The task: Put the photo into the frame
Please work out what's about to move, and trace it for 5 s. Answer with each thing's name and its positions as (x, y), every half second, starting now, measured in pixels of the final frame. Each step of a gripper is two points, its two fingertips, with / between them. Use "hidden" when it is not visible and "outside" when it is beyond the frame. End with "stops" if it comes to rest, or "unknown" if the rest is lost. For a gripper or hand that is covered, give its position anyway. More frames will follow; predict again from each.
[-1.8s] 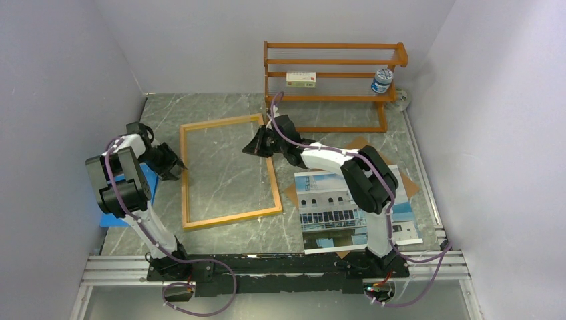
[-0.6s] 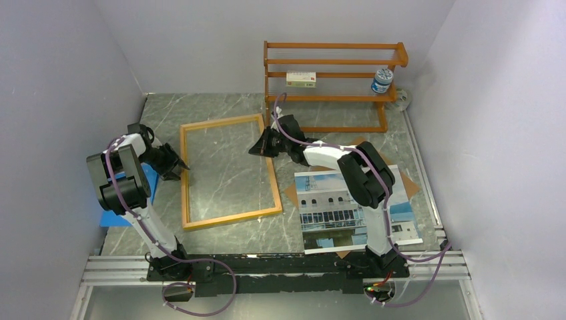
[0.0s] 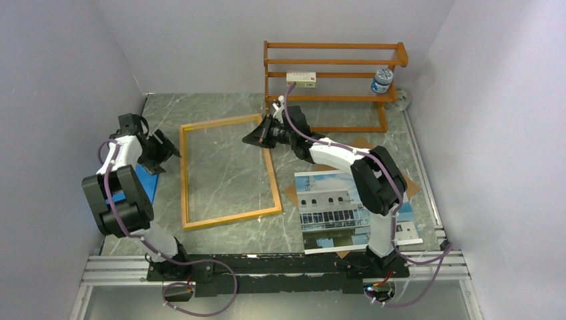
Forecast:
robot's left gripper: (166, 170)/(180, 157) (156, 170)/(173, 154) (173, 176)/(187, 162) (177, 178)/(190, 164) (179, 178)/(192, 163) (181, 177)/(191, 165) (181, 177)/(191, 165) (181, 177)/(191, 165) stops
robot's right gripper: (244, 140)/(244, 140) (238, 137)/(238, 137) (240, 148)/(240, 148) (244, 150)/(244, 150) (247, 150)/(247, 150) (249, 154)/(249, 154) (251, 158)/(251, 159) (248, 156)/(248, 156) stops

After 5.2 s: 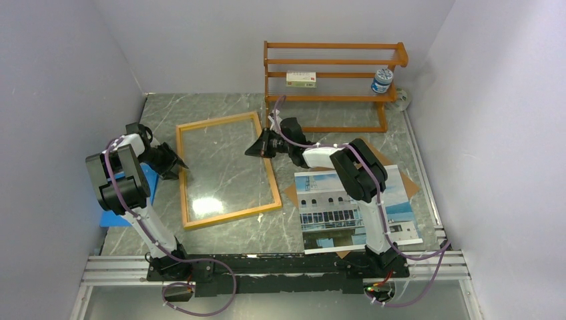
robot's left gripper: (180, 177)/(188, 168) (180, 177)/(185, 171) (180, 176)/(184, 172) (180, 176)/(184, 172) (179, 177)/(186, 170) (176, 178)/(189, 166) (170, 168)/(186, 156) (246, 180)/(264, 176) (293, 221)/(310, 219) (305, 234)/(319, 227) (306, 233)/(312, 228)
robot's right gripper: (245, 154)/(245, 154) (247, 155)/(247, 155) (247, 155)/(247, 155) (246, 155)/(251, 157) (255, 148)/(267, 150) (261, 151)/(274, 151) (286, 152)/(301, 153) (338, 190)/(354, 198) (343, 205)/(357, 215) (341, 204)/(354, 214) (334, 199)/(346, 209)

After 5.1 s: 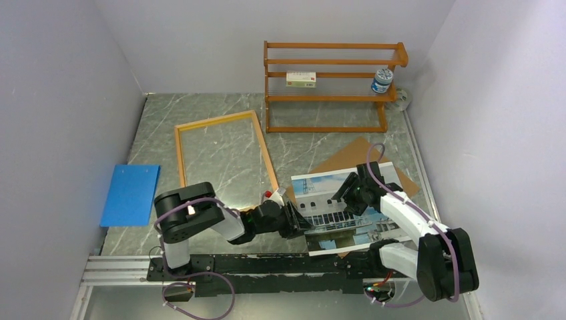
building photo with white back: (353, 208) (350, 189) (329, 170) (290, 151) (276, 143) (278, 147) (274, 147) (261, 140) (243, 141) (229, 152) (230, 159)
robot's left gripper: (309, 230)/(314, 226) (321, 216)/(321, 216) (302, 169)/(302, 169) (273, 140)/(273, 140) (265, 132)/(265, 132) (265, 134)/(265, 134) (261, 133)/(261, 133) (227, 134)/(247, 115) (146, 120)/(173, 102) (148, 138)/(177, 123) (179, 153)/(206, 141)
robot's right gripper: (334, 198)/(346, 208) (341, 200)/(355, 210) (340, 159)/(361, 165) (308, 155)/(327, 143) (293, 173)/(307, 152) (290, 174)/(302, 155) (300, 162)/(301, 161) (295, 153)/(295, 153) (258, 133)/(258, 133) (231, 141)/(231, 141) (255, 143)/(255, 143)

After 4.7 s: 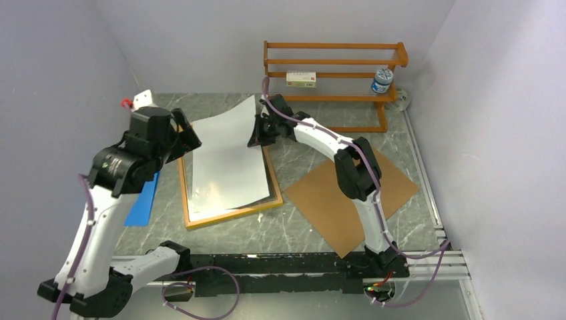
robot's left gripper: (167, 149)/(195, 136) (183, 152)/(209, 139) (186, 154)/(211, 141) (188, 156)/(213, 143) (189, 155)/(214, 143) (213, 146)/(237, 141) (282, 159)/(301, 165) (295, 171)/(313, 176) (296, 174)/(314, 179) (301, 179)/(315, 182) (301, 177)/(315, 180)
robot's right gripper: (249, 146)/(249, 146) (251, 143)/(251, 143) (244, 148)/(245, 148) (240, 153)/(244, 154) (245, 151)/(256, 151) (287, 137)/(304, 140) (348, 178)/(365, 192) (365, 204)/(381, 226) (361, 211)/(375, 233) stops

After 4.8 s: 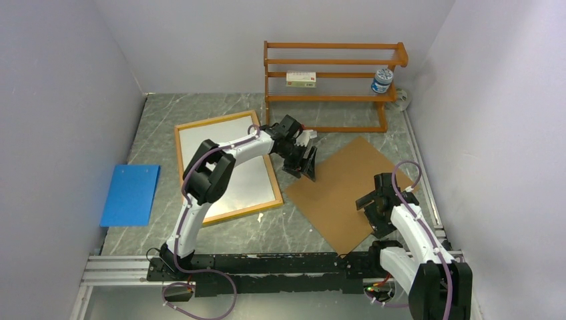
brown backing board: (351, 193) (346, 189) (323, 187) (322, 186) (322, 185) (323, 184) (326, 179) (321, 171) (319, 157) (335, 161) (339, 165)
robot's left gripper: (302, 178)/(315, 181) (297, 173)/(312, 176) (271, 175)/(288, 176) (252, 175)/(270, 175) (256, 183)/(273, 182) (262, 183)/(269, 182) (275, 175)/(277, 174) (276, 171)/(276, 171) (275, 149)/(275, 149) (301, 158)/(301, 158) (315, 164)/(315, 164)
robot's right gripper: (360, 210)/(373, 231) (355, 209)/(367, 230) (336, 203)/(348, 223) (335, 202)/(346, 222) (333, 201)/(345, 220) (333, 200)/(345, 220) (335, 201)/(348, 220) (338, 198)/(352, 217) (347, 158)/(363, 177) (352, 137)/(366, 159) (356, 140)/(364, 162)

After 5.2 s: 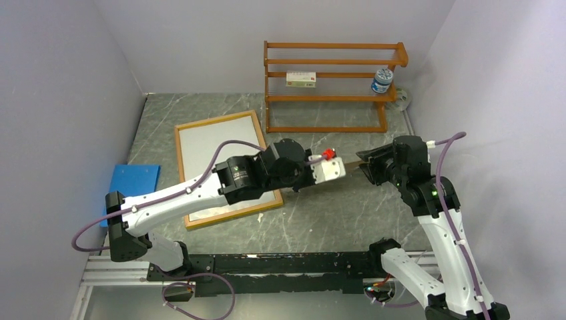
brown backing board: (341, 167) (359, 158) (371, 138) (333, 113) (277, 125) (241, 144) (230, 150) (227, 152) (224, 155) (227, 157) (230, 159)
robot's left gripper: (319, 169)/(319, 169) (312, 158)/(319, 185) (299, 140)/(316, 172) (242, 111)/(270, 117) (158, 130)/(184, 117) (149, 164)/(166, 145) (167, 170)/(176, 159) (174, 170)/(179, 164) (179, 170)/(183, 166) stops
robot's right gripper: (360, 153)/(363, 163) (368, 166)/(368, 167) (379, 154)/(379, 155) (360, 130)/(360, 130) (312, 129)/(312, 129) (266, 141)/(267, 141) (249, 137)/(249, 137) (245, 137)/(245, 137) (248, 138)/(248, 138) (253, 144)/(253, 144) (256, 146)/(256, 146)

